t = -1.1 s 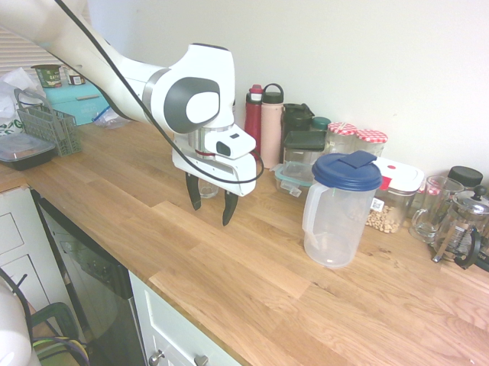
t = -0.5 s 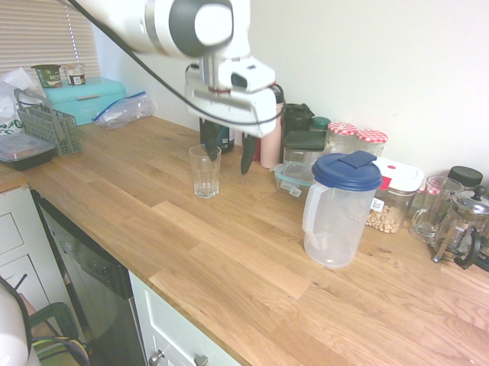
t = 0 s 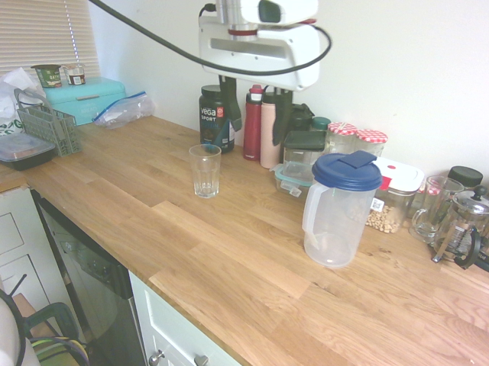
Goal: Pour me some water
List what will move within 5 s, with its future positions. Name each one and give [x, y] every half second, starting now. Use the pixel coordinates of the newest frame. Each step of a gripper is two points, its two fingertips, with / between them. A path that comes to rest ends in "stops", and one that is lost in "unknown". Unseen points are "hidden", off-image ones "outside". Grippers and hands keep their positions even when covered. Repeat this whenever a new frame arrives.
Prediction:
clear plastic pitcher with blue lid: [340, 209] [340, 209] [340, 209] [340, 209] [342, 207] [338, 196] [310, 159] [276, 133] [234, 128] [241, 132] [248, 138]
gripper: [280, 139]/[243, 127] [326, 182]/[282, 166] [329, 214]/[289, 198] [332, 217]/[301, 202] [329, 211]/[314, 204] [327, 202]/[322, 201] [323, 150]/[318, 149] [277, 120]/[273, 119] [245, 114]/[242, 114] [257, 104]/[254, 104] [260, 110]/[257, 110]

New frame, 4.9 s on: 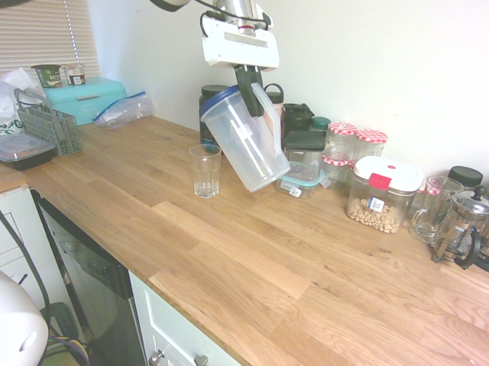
clear plastic pitcher with blue lid: [244, 136] [256, 144] [257, 150] [258, 150] [253, 126] [276, 121] [329, 147] [353, 179] [357, 203] [346, 213] [338, 220]
gripper: [258, 108]/[256, 109] [266, 116]/[264, 117] [264, 121]/[262, 122] [266, 122]/[264, 123] [271, 101]/[268, 102] [291, 100]/[287, 100] [355, 134]/[350, 133] [345, 191]/[340, 190] [344, 208]/[339, 206] [330, 216]/[325, 214] [322, 226]/[318, 224]

